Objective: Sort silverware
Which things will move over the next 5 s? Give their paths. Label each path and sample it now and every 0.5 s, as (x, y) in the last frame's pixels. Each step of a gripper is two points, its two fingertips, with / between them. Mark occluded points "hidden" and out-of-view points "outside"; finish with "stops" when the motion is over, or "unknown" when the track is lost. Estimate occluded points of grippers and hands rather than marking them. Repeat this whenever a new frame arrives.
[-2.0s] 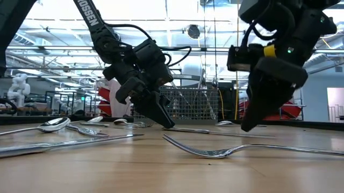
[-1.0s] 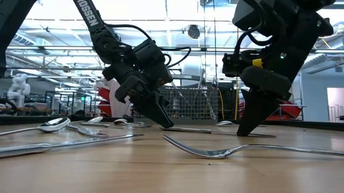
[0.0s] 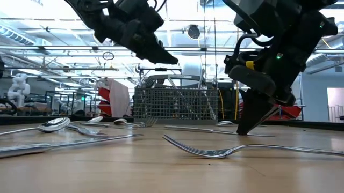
robot's left gripper: (177, 61)/(175, 60) (166, 108)/(166, 108) (168, 119)/(167, 119) (167, 122)/(167, 122) (165, 131)/(164, 131) (164, 133)/(163, 133) (163, 133)/(163, 133) (163, 137)/(163, 137) (165, 123)/(165, 123) (168, 106)/(168, 106) (171, 110)/(170, 110)
robot's right gripper: (243, 135)/(243, 135) (237, 127)/(237, 127) (226, 121)/(226, 121) (225, 117)/(225, 117) (221, 87)/(223, 88) (240, 105)/(247, 106) (231, 120)/(238, 120) (234, 143)/(242, 140) (237, 143)/(239, 142) stops

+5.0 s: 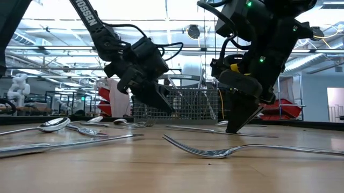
silver table knife: (219, 132) (220, 131) (221, 130) (224, 130) (224, 129) (225, 127) (228, 107) (210, 65) (189, 38) (198, 47) (191, 58)
robot's left gripper: (171, 110)/(170, 110) (169, 125)/(168, 125) (168, 128)/(167, 128) (167, 133)/(167, 133) (167, 134)/(167, 134) (170, 127)/(170, 127) (172, 77)/(171, 77) (162, 35)/(162, 35) (154, 30)/(154, 30) stops
robot's right gripper: (236, 142)/(236, 142) (233, 139)/(233, 139) (221, 108)/(226, 109) (225, 142)/(233, 139) (234, 143)/(234, 143) (228, 130)/(228, 130) (227, 105)/(227, 105) (214, 61)/(214, 61) (189, 37)/(189, 37) (197, 45)/(197, 45) (191, 57)/(191, 57)

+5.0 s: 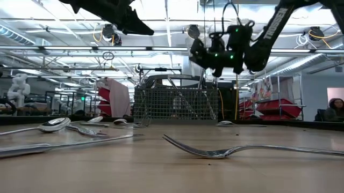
silver table knife: (191, 58) (181, 59) (183, 72) (184, 73) (185, 75) (183, 80) (181, 87) (180, 90) stops
robot's left gripper: (153, 33)/(153, 33) (150, 38)/(150, 38) (150, 39)/(150, 38) (150, 39)/(150, 38) (150, 39)/(150, 38) (150, 39)/(150, 38) (150, 39)/(150, 38) (150, 38)/(150, 38) (148, 20)/(148, 20) (146, 16)/(146, 16) (145, 20)/(145, 20)
robot's right gripper: (191, 57)/(191, 57) (181, 58)/(181, 58) (183, 70)/(183, 70) (185, 63)/(185, 63) (185, 72)/(185, 72) (185, 75)/(185, 75) (184, 75)/(186, 76) (180, 70)/(183, 72) (168, 59)/(170, 57) (167, 78)/(168, 76) (162, 82)/(163, 81)

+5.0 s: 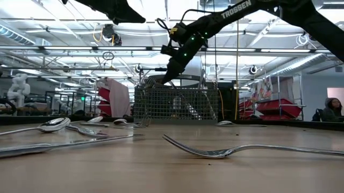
robot's right gripper: (162, 82)/(163, 81) (161, 88)/(162, 86) (162, 89)/(163, 88) (162, 82)/(163, 81) (162, 87)/(162, 86) (163, 90)/(164, 89) (164, 91)/(164, 91) (164, 76)/(164, 76) (173, 81)/(173, 81) (191, 86)/(191, 86) (190, 85)/(190, 85)

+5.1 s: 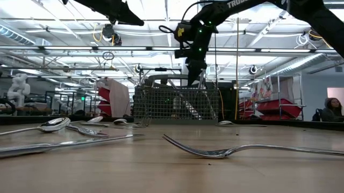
robot's right gripper: (189, 85)/(189, 85) (188, 88)/(188, 88) (188, 93)/(188, 93) (189, 95)/(189, 95) (196, 97)/(196, 97) (197, 97)/(197, 97) (184, 82)/(184, 82) (171, 76)/(171, 74) (170, 88)/(170, 86) (173, 95)/(173, 93) (168, 83)/(168, 83)

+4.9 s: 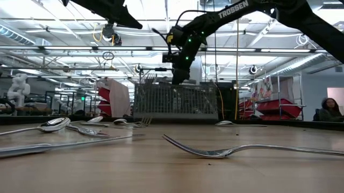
silver table knife: (180, 89) (177, 91) (172, 90) (178, 74) (181, 72) (183, 79) (185, 84) (190, 79) (192, 87) (196, 87) (201, 87)
gray cutlery basket: (176, 101) (173, 106) (172, 107) (185, 109) (193, 110) (197, 110) (202, 110) (211, 110) (211, 110) (218, 111) (225, 111)
silver fork: (150, 96) (175, 125) (203, 129) stops
silver spoon: (240, 124) (240, 124) (241, 124) (251, 125) (262, 125) (273, 126) (283, 127) (283, 127) (283, 127) (288, 127) (291, 127)
robot's left gripper: (142, 26)/(142, 26) (142, 26)/(142, 26) (140, 36)/(140, 36) (137, 60)/(137, 60) (145, 72)/(145, 72) (144, 70)/(144, 70) (144, 70)/(144, 69) (146, 64)/(146, 64) (147, 63)/(147, 63) (147, 63)/(147, 63) (153, 44)/(153, 43)
robot's right gripper: (171, 87)/(171, 86) (164, 87)/(164, 87) (162, 87)/(162, 87) (167, 71)/(167, 71) (165, 61)/(165, 61) (164, 78)/(164, 78) (177, 79)/(177, 79) (176, 72)/(176, 72) (179, 81)/(179, 81) (187, 84)/(187, 84) (188, 85)/(188, 85)

